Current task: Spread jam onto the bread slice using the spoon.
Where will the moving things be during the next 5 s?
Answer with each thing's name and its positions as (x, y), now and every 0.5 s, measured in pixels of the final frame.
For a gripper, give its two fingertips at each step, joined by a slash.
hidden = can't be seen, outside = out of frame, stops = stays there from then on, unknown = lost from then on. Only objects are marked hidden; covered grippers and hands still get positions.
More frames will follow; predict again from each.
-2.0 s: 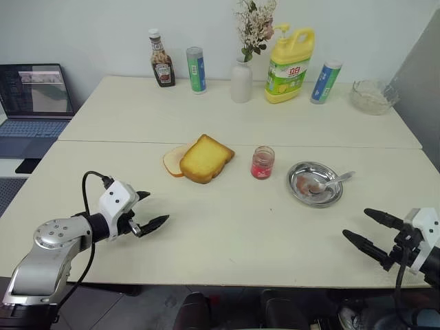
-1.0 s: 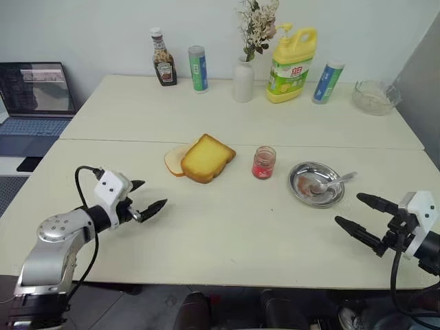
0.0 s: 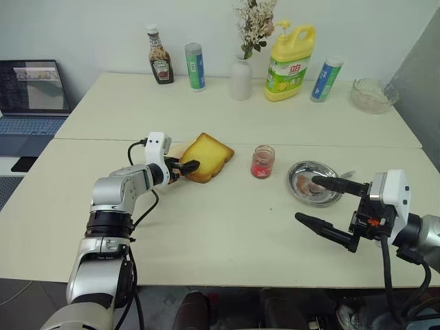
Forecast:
golden toasted bread slice: (206, 159) (210, 157) (212, 157) (221, 171) (227, 216) (236, 220) stops
left gripper: (199, 163)/(184, 167) (194, 162)/(189, 165) (198, 162)/(194, 164) (207, 175)/(203, 176) (208, 216)/(205, 218) (217, 218)/(213, 219) (220, 219)/(212, 211) (212, 210)/(200, 193) (227, 197)/(219, 159) (249, 209)/(246, 167) (251, 215)/(248, 175)
right gripper: (295, 215)/(311, 179) (296, 221)/(311, 184) (296, 218)/(310, 180) (297, 219)/(309, 181) (300, 242)/(307, 201) (306, 256)/(312, 217) (307, 263)/(313, 223) (312, 253)/(321, 217) (334, 203)/(353, 187) (346, 172)/(350, 173) (341, 168)/(344, 171)

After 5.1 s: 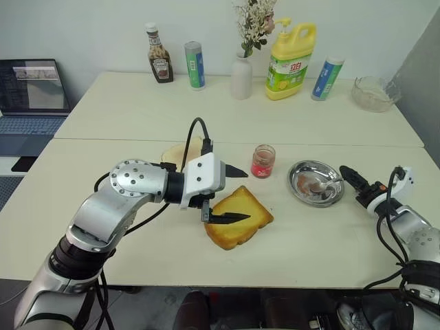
metal spoon: (331, 182) (334, 177) (337, 171) (323, 152) (274, 131) (271, 140) (267, 149) (266, 153) (266, 153) (265, 152) (268, 150)
left gripper: (251, 217)/(248, 176) (246, 207)/(239, 171) (239, 195)/(228, 163) (229, 186)/(213, 159) (228, 190)/(211, 164) (232, 191)/(216, 164) (235, 192)/(220, 164) stops
right gripper: (340, 167)/(342, 171) (342, 159)/(344, 163) (347, 152)/(349, 156) (330, 129)/(332, 133) (269, 111)/(272, 114) (263, 124)/(266, 123) (256, 136)/(259, 132) (256, 140)/(259, 137) (258, 139)/(262, 138) (260, 139)/(263, 140) (266, 136)/(269, 138)

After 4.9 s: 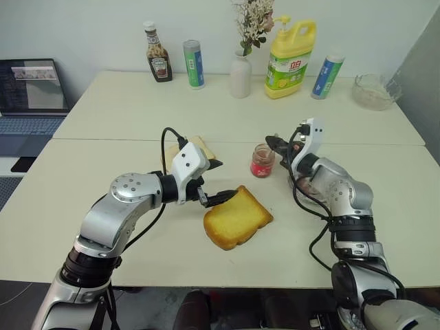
metal spoon: (267, 151) (269, 146) (272, 140) (276, 141) (278, 139) (281, 134) (275, 133) (241, 169) (230, 197) (234, 190) (242, 192)
left gripper: (238, 191)/(223, 163) (236, 191)/(222, 164) (238, 192)/(223, 164) (238, 191)/(223, 164) (239, 192)/(224, 165) (238, 189)/(224, 161) (231, 191)/(216, 161) (202, 229)/(191, 195) (207, 235)/(193, 201) (210, 230)/(197, 197) (208, 234)/(195, 200)
right gripper: (265, 138)/(268, 140) (269, 129)/(271, 133) (274, 123)/(276, 126) (283, 122)/(285, 126) (286, 118)/(288, 123) (293, 113)/(295, 118) (284, 109)/(286, 113) (240, 143)/(242, 145) (219, 181)/(223, 179) (221, 180)/(225, 176) (230, 181)/(233, 178)

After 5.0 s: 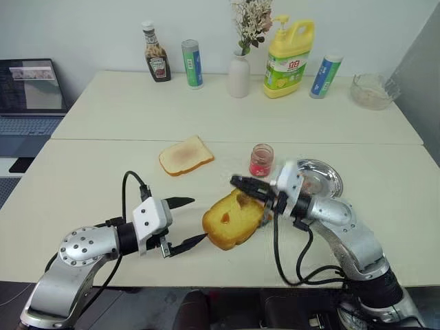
metal spoon: (242, 192) (236, 197) (235, 196) (242, 191) (248, 190) (250, 192) (243, 203) (240, 197) (254, 189) (268, 181) (305, 165)
left gripper: (208, 234)/(195, 200) (205, 239)/(194, 204) (206, 240)/(195, 204) (208, 240)/(198, 204) (209, 240)/(199, 204) (208, 239)/(198, 204) (206, 239)/(195, 204) (206, 238)/(195, 203) (214, 230)/(203, 194) (223, 221)/(211, 185) (246, 206)/(235, 168)
right gripper: (230, 181)/(233, 178) (234, 175)/(236, 177) (236, 174)/(238, 177) (245, 170)/(247, 173) (252, 171)/(254, 174) (255, 172)/(257, 175) (244, 181)/(246, 184) (243, 175)/(245, 179) (259, 166)/(261, 170) (275, 157)/(278, 161) (316, 143)/(318, 147)

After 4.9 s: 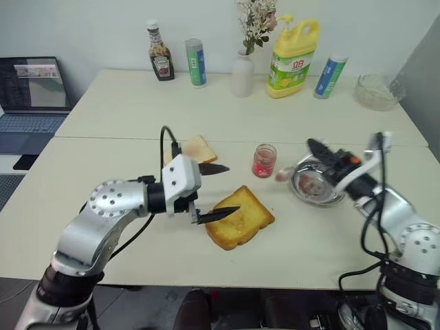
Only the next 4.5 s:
metal spoon: (298, 164) (333, 172) (341, 175) (342, 178) (340, 181) (340, 180) (343, 173) (343, 169) (334, 179) (328, 182)
left gripper: (241, 207)/(230, 169) (265, 201)/(258, 163) (271, 199)/(263, 162) (271, 198)/(263, 161) (273, 197)/(264, 160) (272, 195)/(264, 159) (273, 196)/(264, 159) (273, 198)/(265, 160) (274, 199)/(266, 162) (269, 199)/(261, 162)
right gripper: (308, 140)/(310, 144) (346, 154)/(348, 158) (351, 159)/(353, 163) (347, 162)/(349, 165) (328, 170)/(355, 170) (324, 177)/(353, 164) (323, 167)/(354, 156) (323, 155)/(353, 148) (328, 157)/(358, 150) (325, 160)/(355, 152)

